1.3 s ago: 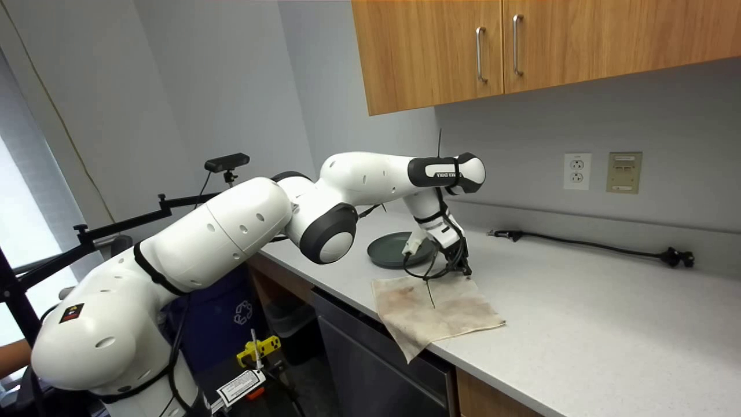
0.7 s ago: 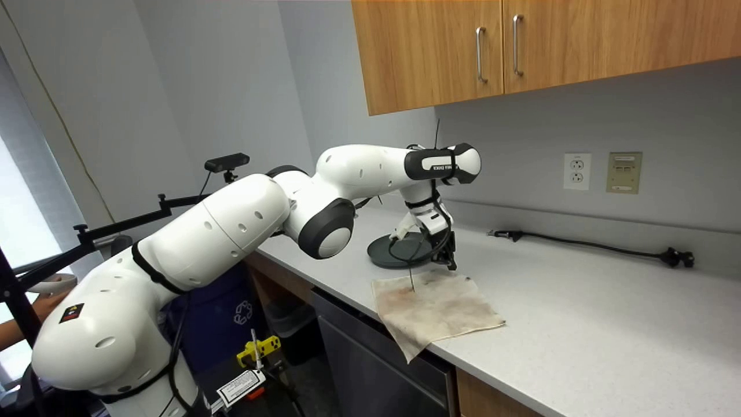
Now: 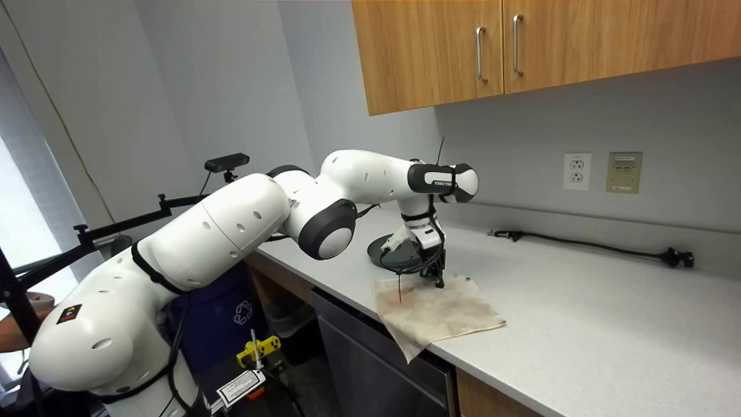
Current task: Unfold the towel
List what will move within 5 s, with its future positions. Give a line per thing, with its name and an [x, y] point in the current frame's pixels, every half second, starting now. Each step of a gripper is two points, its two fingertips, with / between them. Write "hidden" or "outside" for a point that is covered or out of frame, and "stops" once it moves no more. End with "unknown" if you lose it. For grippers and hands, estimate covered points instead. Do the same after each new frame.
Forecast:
stained beige towel: [434, 310] [434, 311] [435, 312] [440, 312] [446, 308] stops
gripper: [441, 288]/[441, 288] [438, 294]/[438, 294] [439, 293]/[439, 293] [447, 290]/[447, 290] [457, 288]/[457, 288] [472, 282]/[472, 282] [465, 285]/[465, 285] [454, 285]/[454, 285] [419, 283]/[419, 283] [393, 288]/[393, 288] [365, 299]/[372, 295]

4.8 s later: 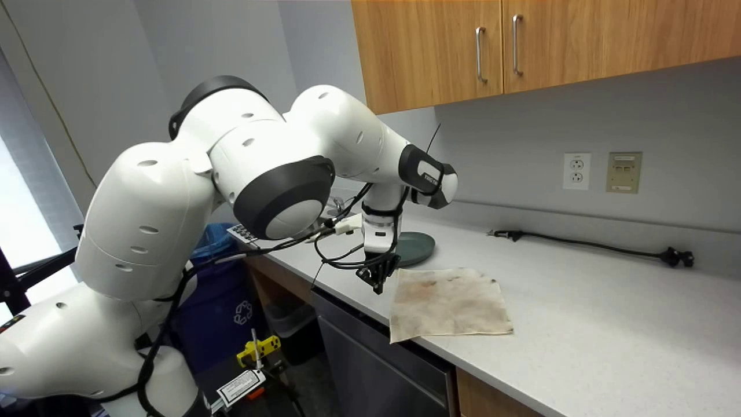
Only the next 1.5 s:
gripper: [378, 294]/[379, 293] [362, 300]/[370, 295] [369, 299]/[375, 296] [392, 284]/[392, 284]

